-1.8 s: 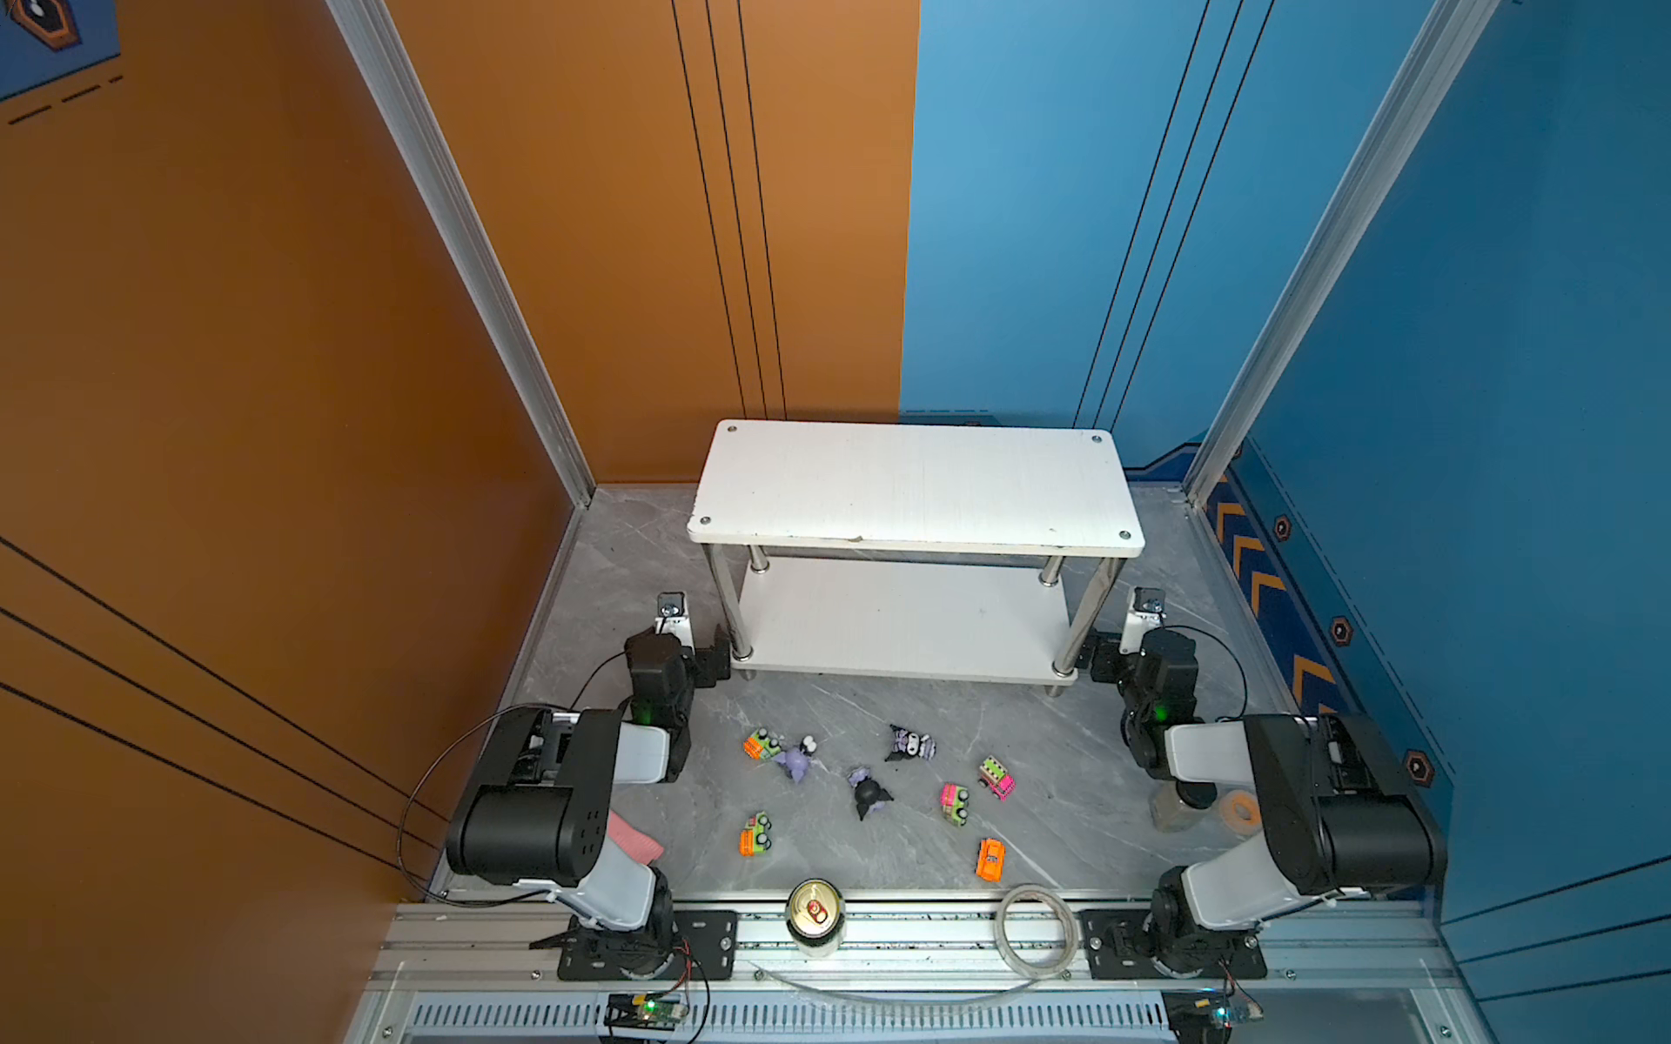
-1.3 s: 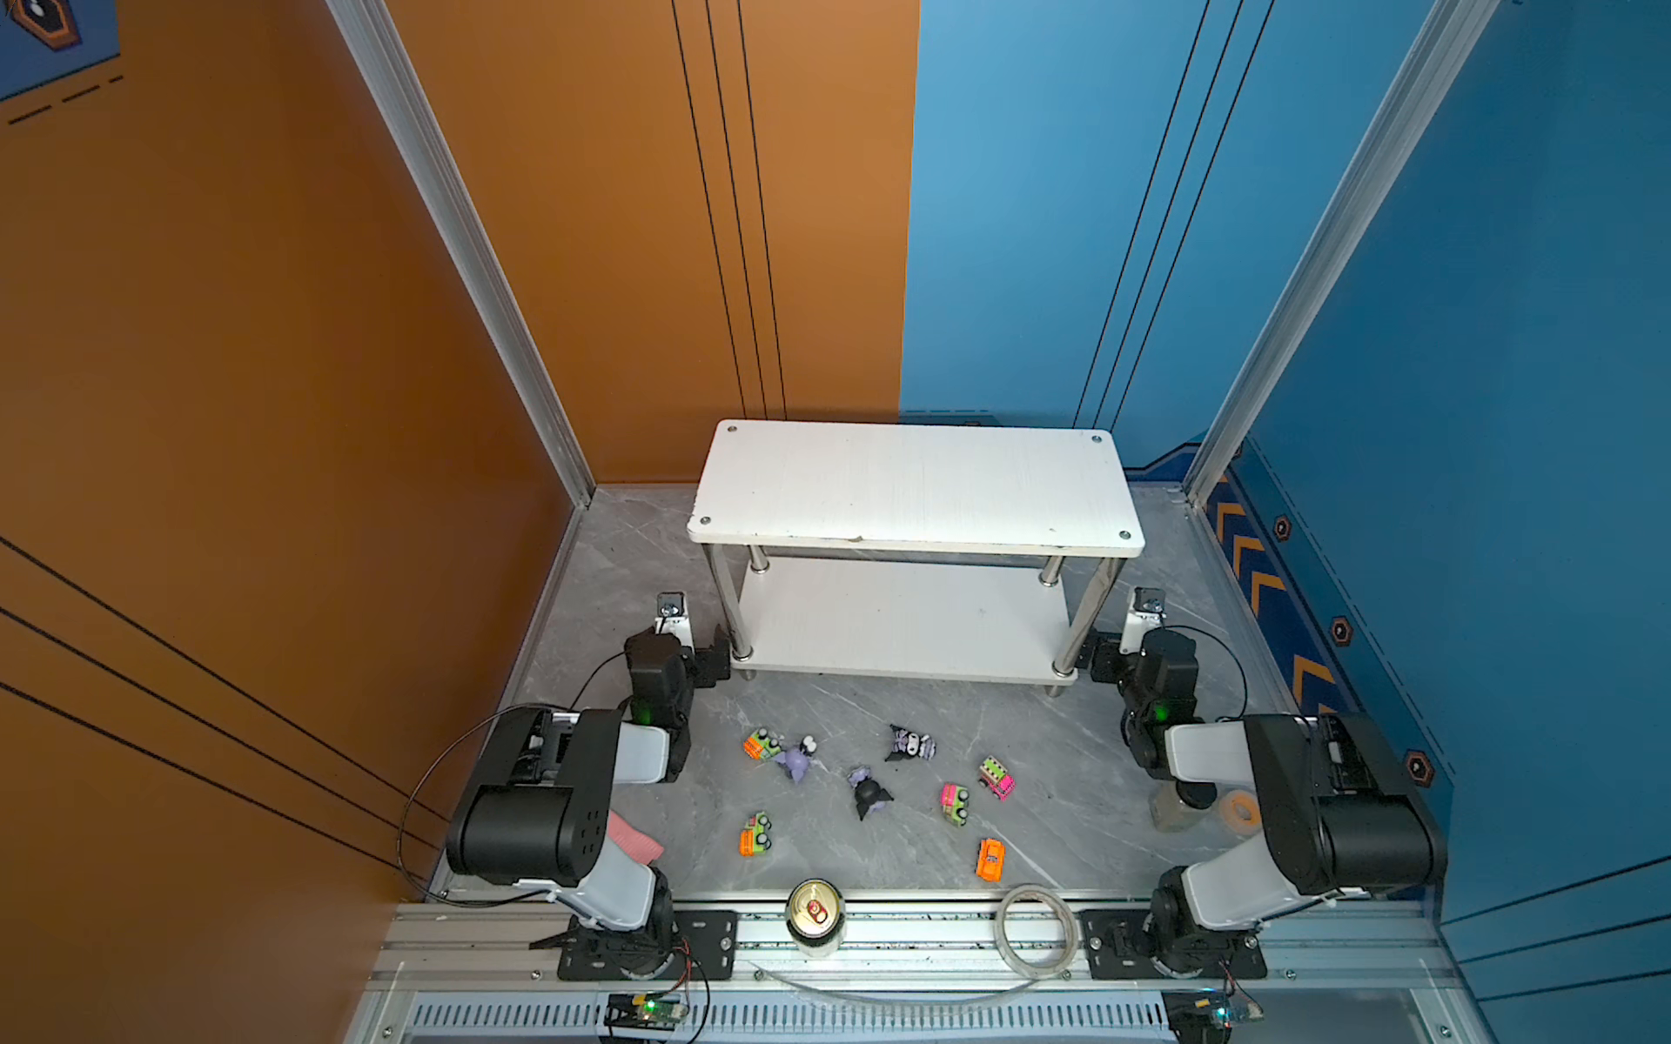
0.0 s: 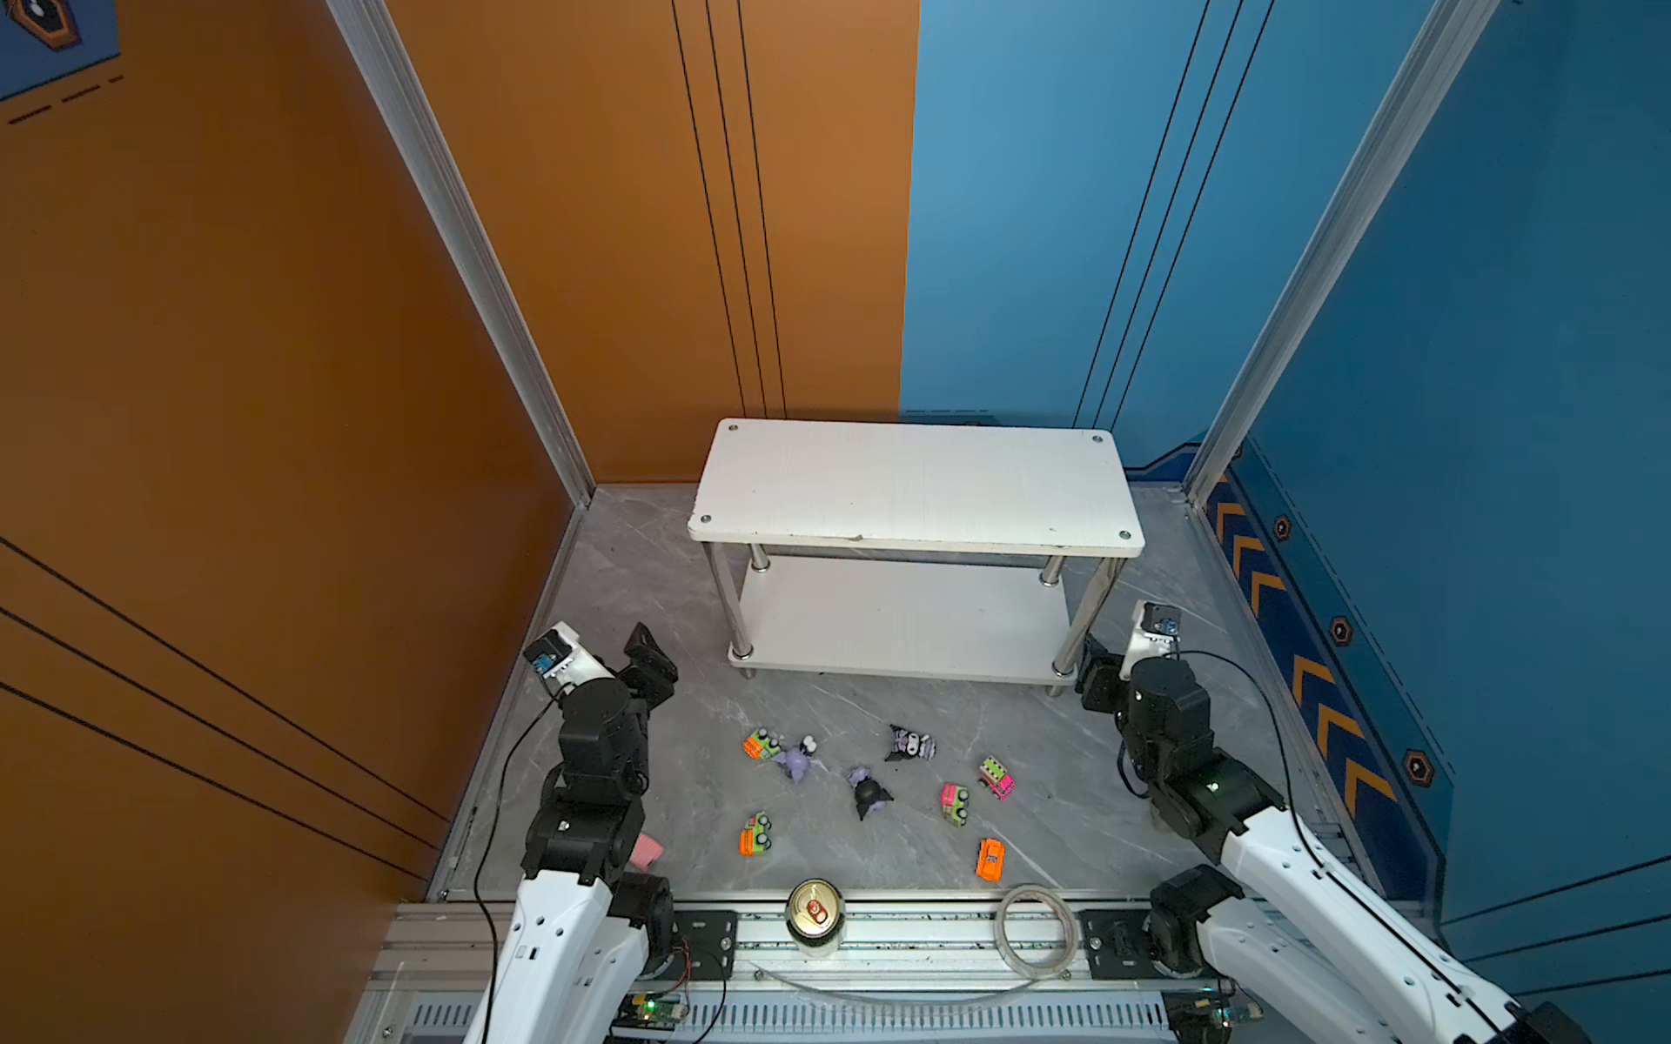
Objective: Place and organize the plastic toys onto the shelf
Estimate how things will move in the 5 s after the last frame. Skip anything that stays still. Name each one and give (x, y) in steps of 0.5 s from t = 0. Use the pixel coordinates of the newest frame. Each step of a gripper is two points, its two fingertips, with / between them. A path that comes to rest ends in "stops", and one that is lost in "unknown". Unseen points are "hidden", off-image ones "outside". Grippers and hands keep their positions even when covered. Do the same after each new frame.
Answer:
white two-tier shelf: (914, 543) (912, 536) (929, 506) stops
robot's left gripper: (602, 657)/(645, 628) (707, 648)/(747, 639) (747, 579)/(776, 574) (746, 568)/(787, 563) (713, 617)/(765, 610) (695, 648)/(761, 637) (697, 654)/(762, 644) (701, 657)/(765, 646) (714, 654)/(778, 645) (771, 657)/(836, 660) (904, 648)/(966, 678)
robot's right gripper: (1088, 639)/(1135, 646) (1071, 632)/(1098, 634) (1058, 579)/(1082, 581) (1040, 568)/(1071, 569) (990, 658)/(1043, 638) (897, 747)/(935, 694) (881, 771)/(909, 719) (888, 759)/(904, 728) (896, 730)/(916, 705) (935, 612)/(965, 606) (941, 610)/(968, 615)

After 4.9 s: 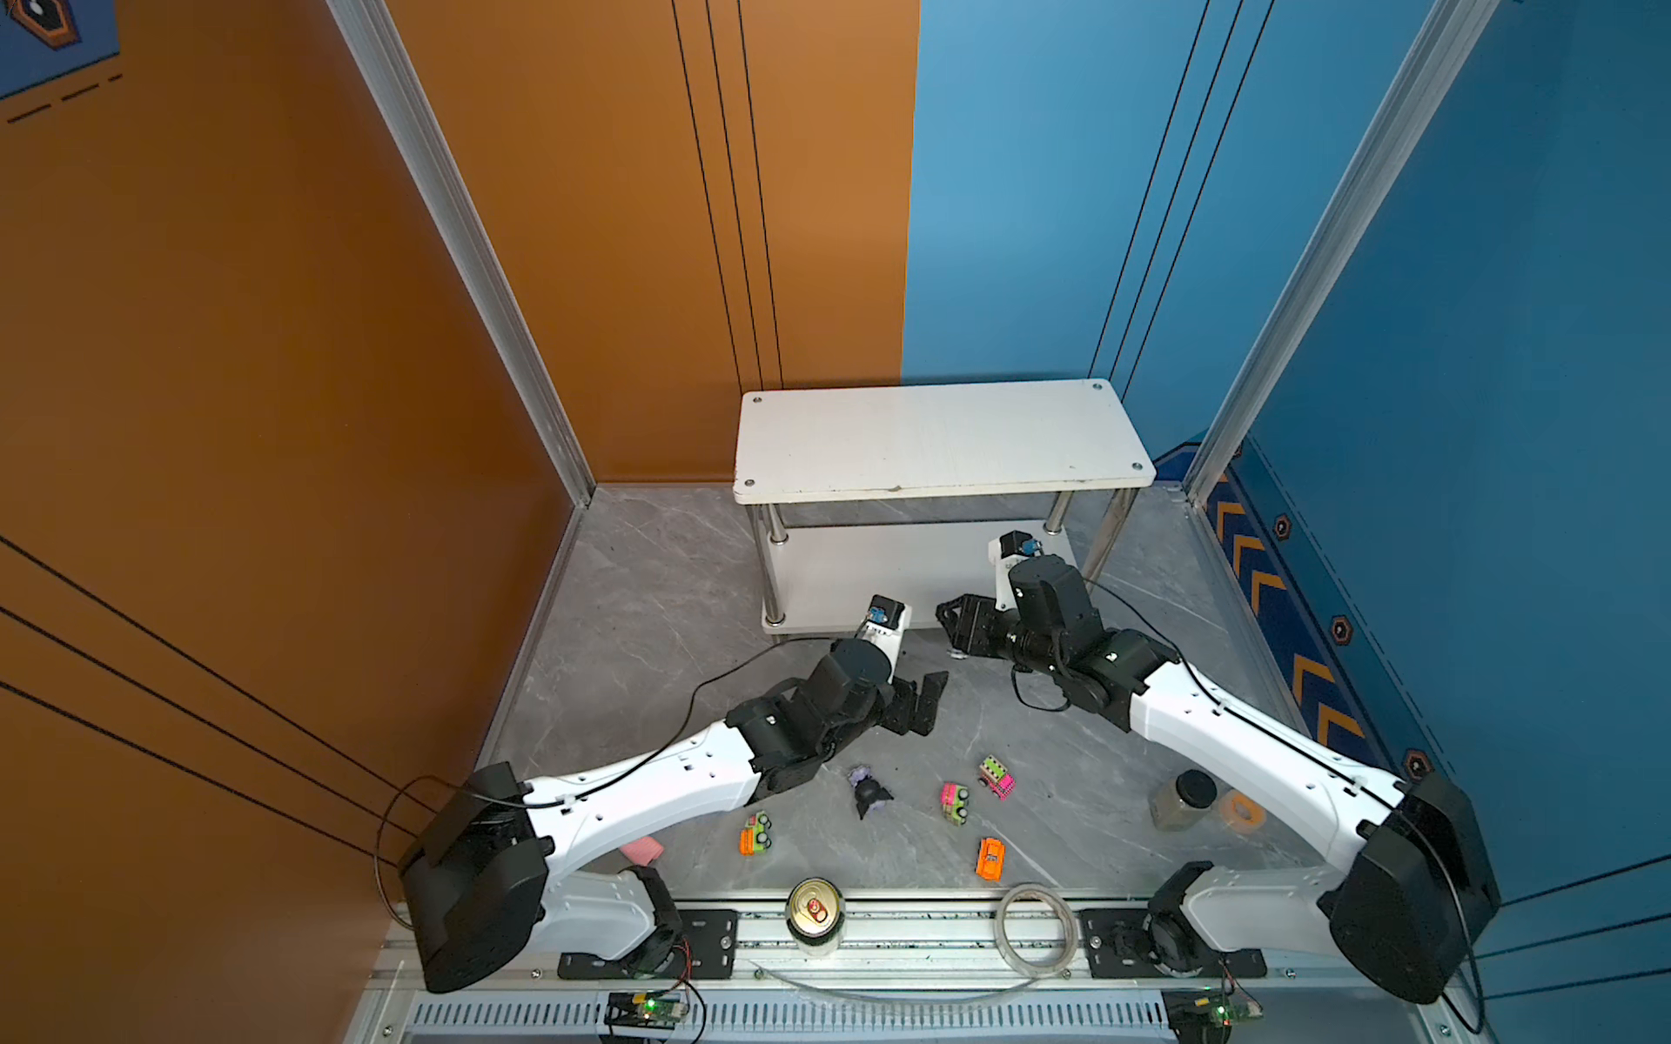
robot's left gripper: (882, 653)/(945, 679) (947, 644)/(1000, 675) (975, 634)/(988, 643) (980, 645)/(990, 658) (982, 657)/(990, 672) (985, 662)/(993, 678) (941, 621)/(986, 683) (852, 617)/(911, 663) stops
robot's right gripper: (940, 612)/(967, 616) (941, 606)/(966, 612) (956, 596)/(978, 603) (973, 613)/(995, 622) (960, 620)/(994, 633) (968, 623)/(986, 631) (974, 609)/(1000, 610) (1001, 586)/(1032, 583) (1013, 572)/(1042, 572) (1012, 565)/(1039, 566) (999, 563)/(1045, 564)

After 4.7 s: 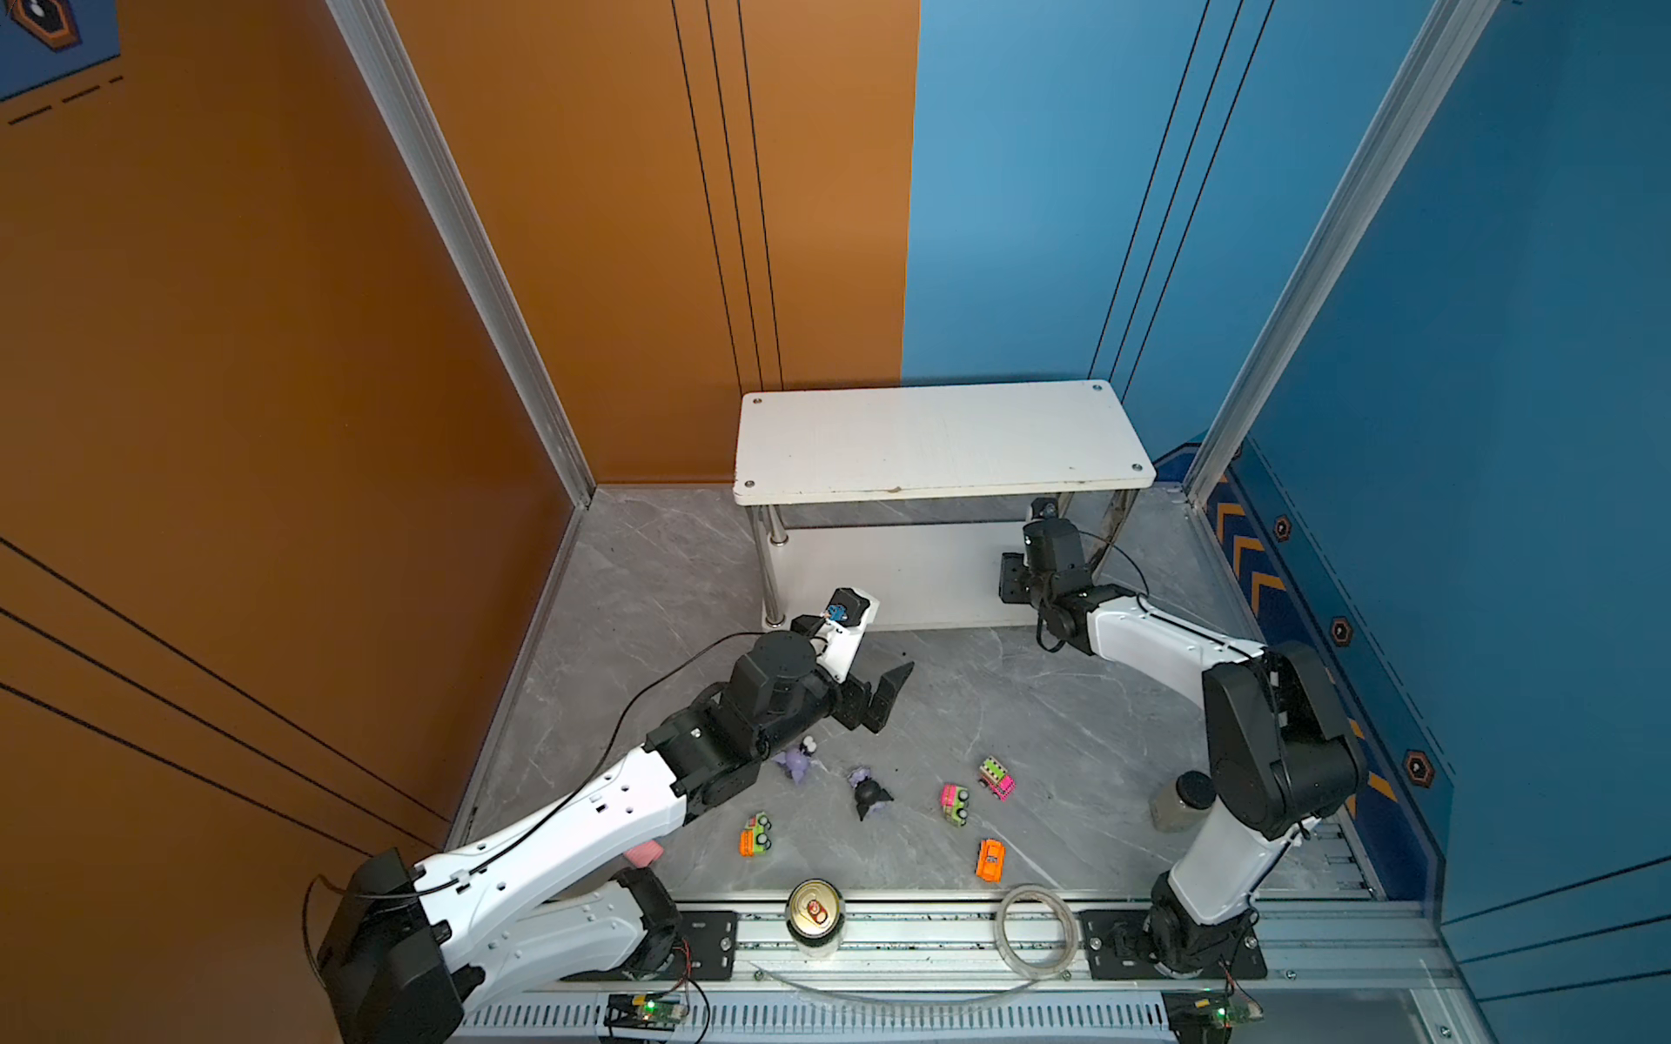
robot's left gripper: (851, 623)/(909, 665) (850, 623)/(909, 665) (830, 626)/(894, 665) (810, 697)/(832, 703) (884, 760)/(885, 760) (874, 764)/(875, 764) (848, 766)/(849, 766) (851, 762)/(852, 762) (858, 772)/(859, 772) (856, 755)/(857, 755) (851, 758)/(853, 759)
robot's right gripper: (1008, 563)/(1040, 564) (1001, 558)/(1050, 560) (998, 600)/(1044, 598) (919, 755)/(924, 751) (952, 747)/(958, 744) (953, 746)/(960, 743) (955, 749)/(962, 746) (955, 751)/(961, 748) (947, 755)/(954, 752) (944, 752)/(950, 749) (919, 756)/(935, 746)

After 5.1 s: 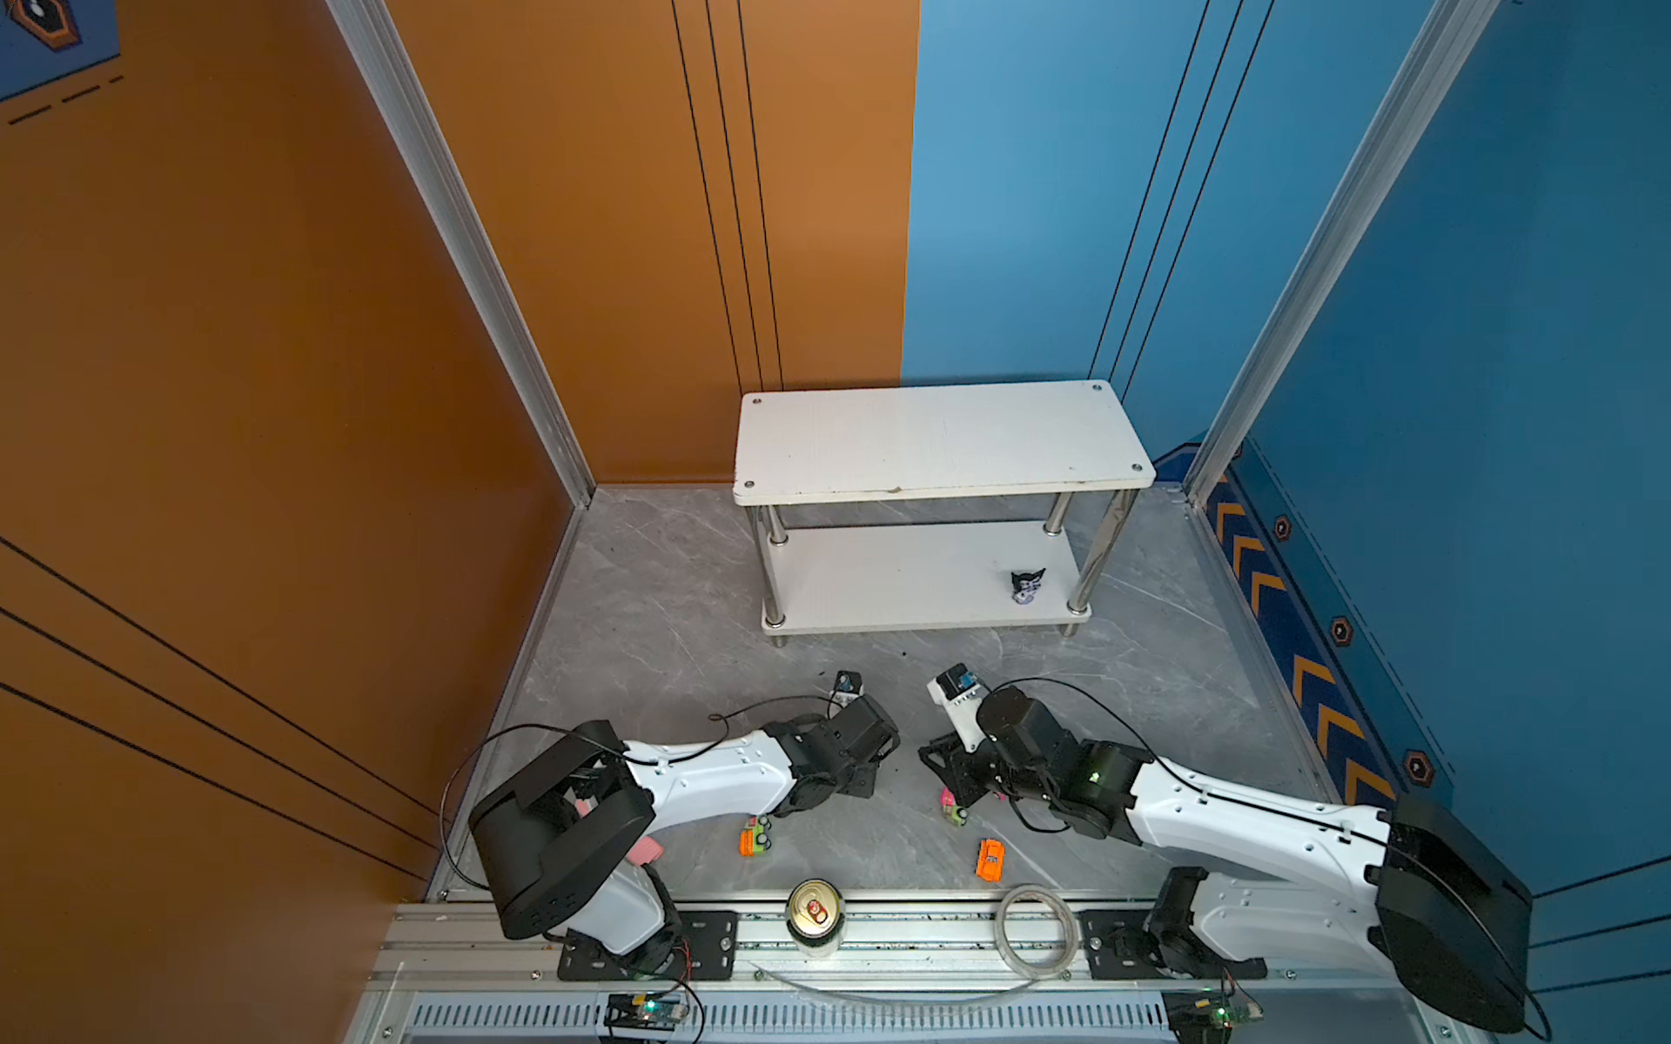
robot's left gripper: (851, 758)/(852, 759) (826, 730)/(827, 730) (793, 726)/(814, 728) (786, 727)/(817, 730) (830, 743)/(831, 743) (856, 744)/(857, 744) (860, 734)/(861, 734) (887, 717)/(888, 717) (880, 691)/(882, 691) (768, 681)/(819, 686) (753, 689)/(806, 692)
robot's right gripper: (921, 755)/(932, 748) (903, 777)/(906, 775) (859, 793)/(863, 790) (851, 780)/(863, 766) (894, 729)/(895, 728) (890, 767)/(891, 766) (876, 776)/(876, 776) (924, 722)/(927, 721) (894, 777)/(939, 739) (856, 756)/(900, 720) (858, 738)/(885, 723)

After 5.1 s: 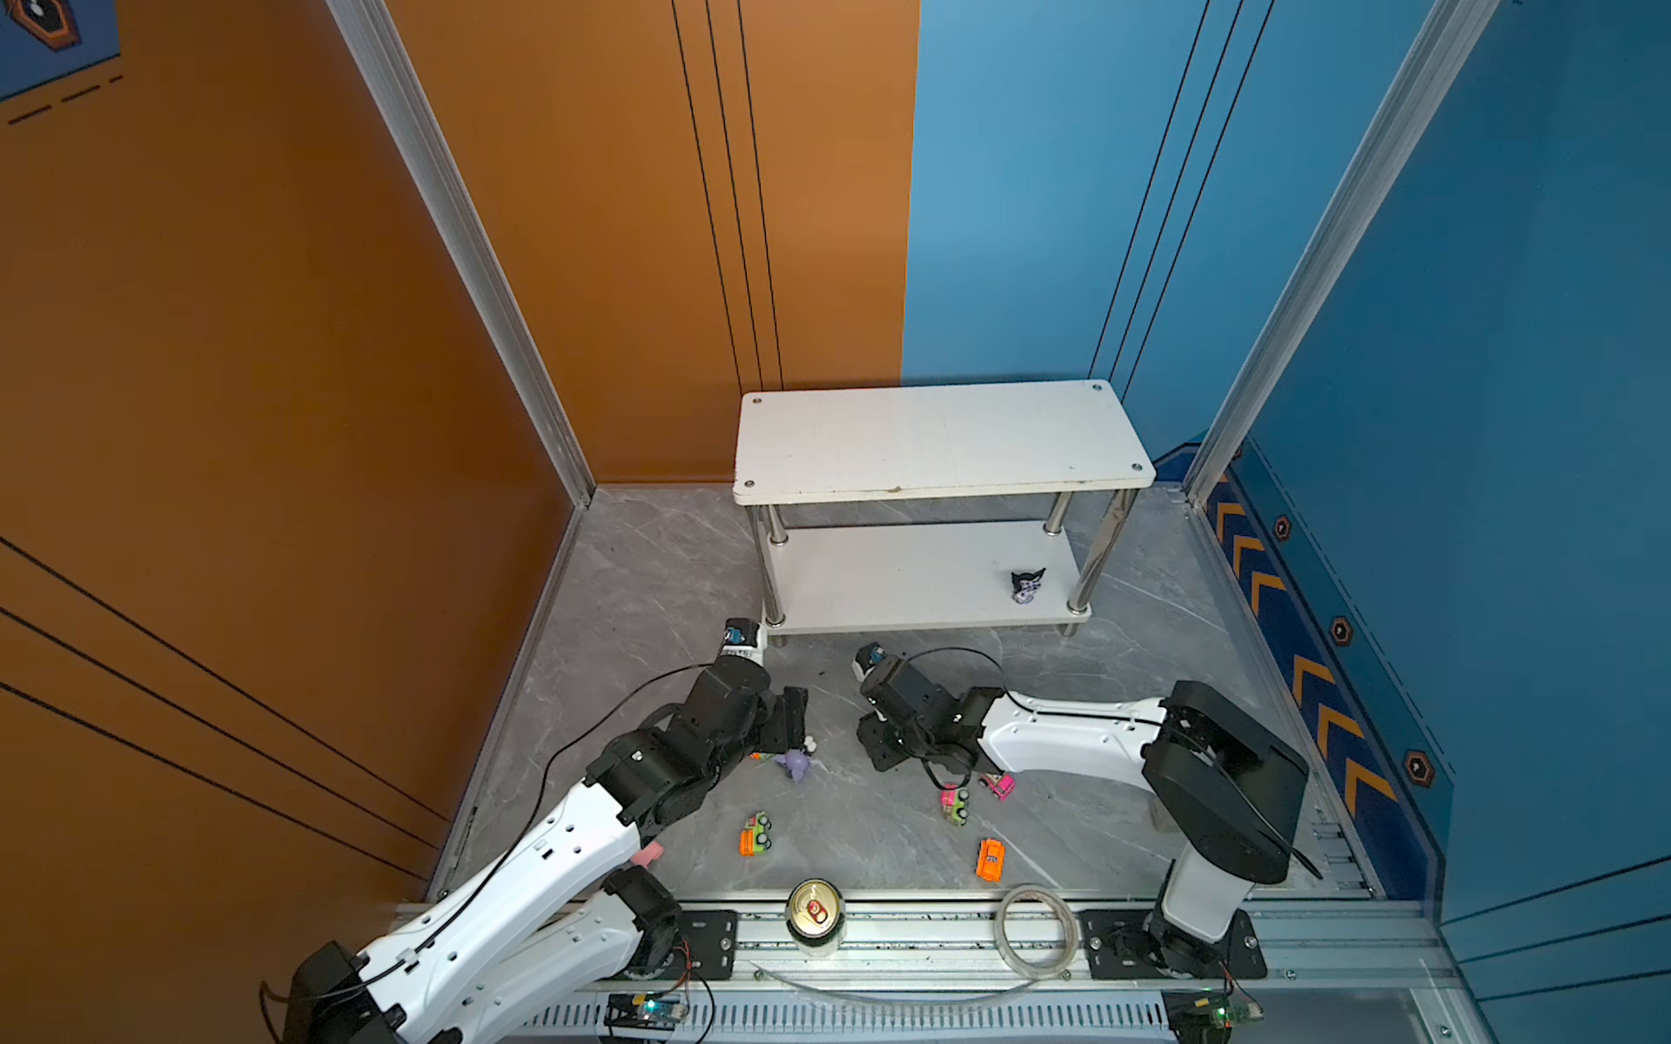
robot's right gripper: (863, 734)/(881, 725) (891, 661)/(911, 654) (922, 611)/(941, 604) (935, 610)/(955, 604) (940, 623)/(959, 618) (940, 704)/(959, 697) (924, 711)/(960, 698) (917, 726)/(959, 709) (916, 716)/(953, 699) (919, 709)/(953, 691) (913, 723)/(944, 704)

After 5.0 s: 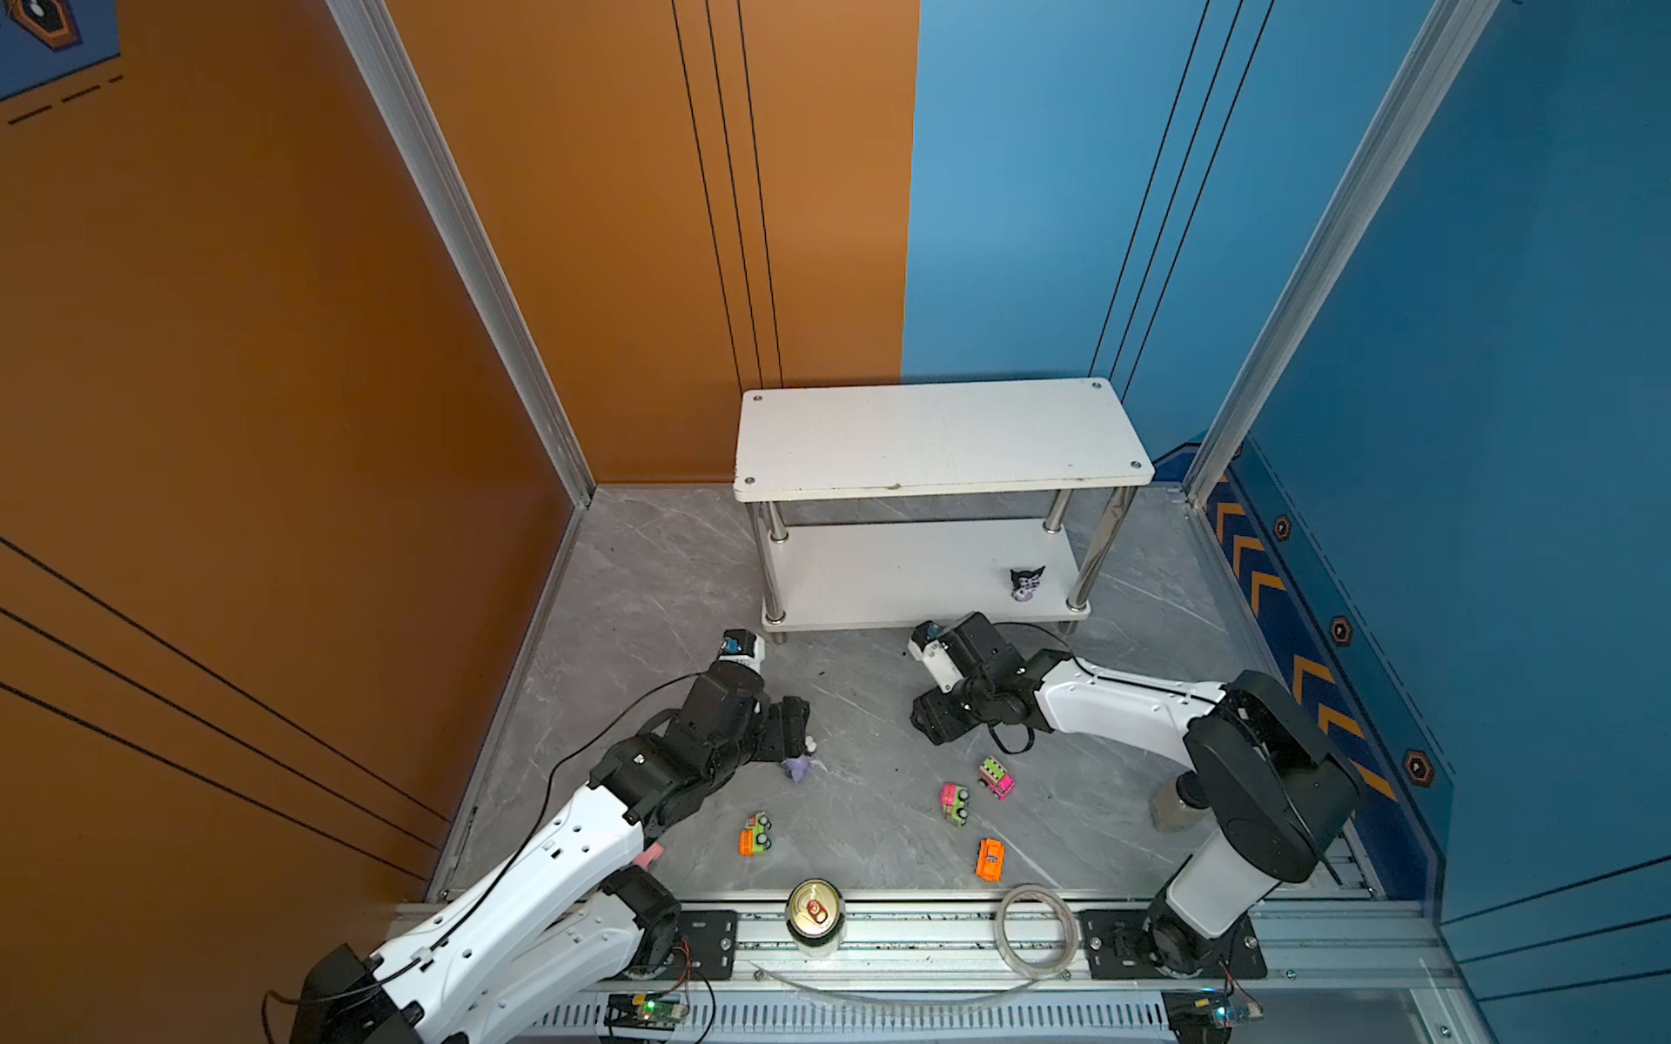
robot's right gripper: (913, 722)/(944, 703) (915, 725)/(938, 712) (928, 705)/(947, 697) (948, 605)/(971, 604) (960, 592)/(982, 595) (954, 590)/(975, 594) (944, 586)/(964, 592) (936, 583)/(967, 591) (928, 584)/(965, 594) (920, 586)/(958, 596) (910, 594)/(949, 604)

